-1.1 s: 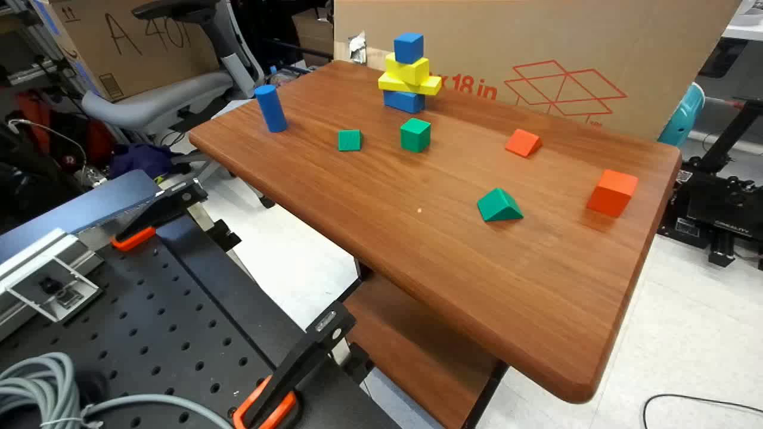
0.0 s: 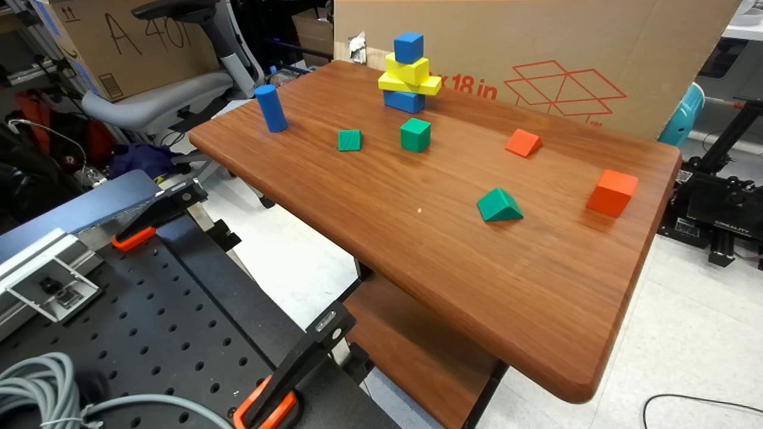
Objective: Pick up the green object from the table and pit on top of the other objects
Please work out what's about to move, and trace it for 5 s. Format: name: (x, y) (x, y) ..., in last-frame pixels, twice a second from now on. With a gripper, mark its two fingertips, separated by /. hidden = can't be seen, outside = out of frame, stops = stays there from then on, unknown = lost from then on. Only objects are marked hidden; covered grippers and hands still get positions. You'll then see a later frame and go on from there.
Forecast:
green cube: (415, 135) (415, 135) (415, 135) (415, 135) (415, 135) (415, 135) (415, 135) (408, 132) (399, 108) (384, 47) (371, 4)
black robot gripper: outside outside outside outside (364, 32)/(448, 46) (385, 77)/(456, 93) (389, 115)/(452, 131) (386, 133)/(427, 145) (382, 116)/(406, 122) (366, 56)/(392, 59) (352, 11)/(378, 13)

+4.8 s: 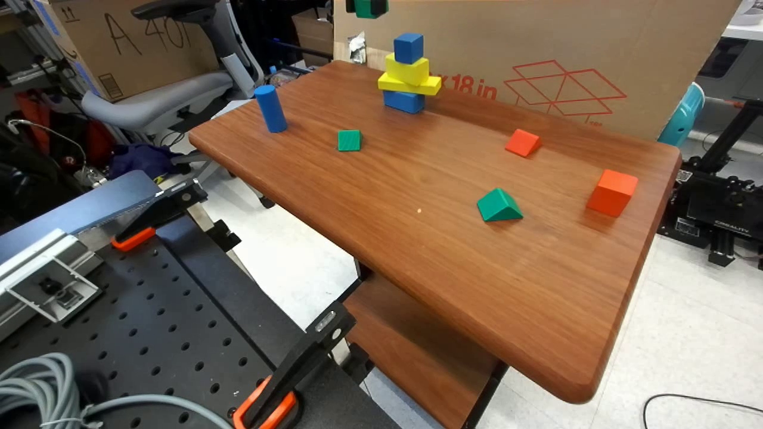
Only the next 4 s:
green cube: (371, 4) hidden hidden (410, 8) (411, 13) (411, 19) (409, 23) stops
black robot gripper: (352, 11)/(378, 13) outside outside (392, 17)/(418, 20) (393, 21)/(418, 25) (394, 28)/(418, 31) (393, 32)/(417, 35) (388, 31)/(418, 37) outside

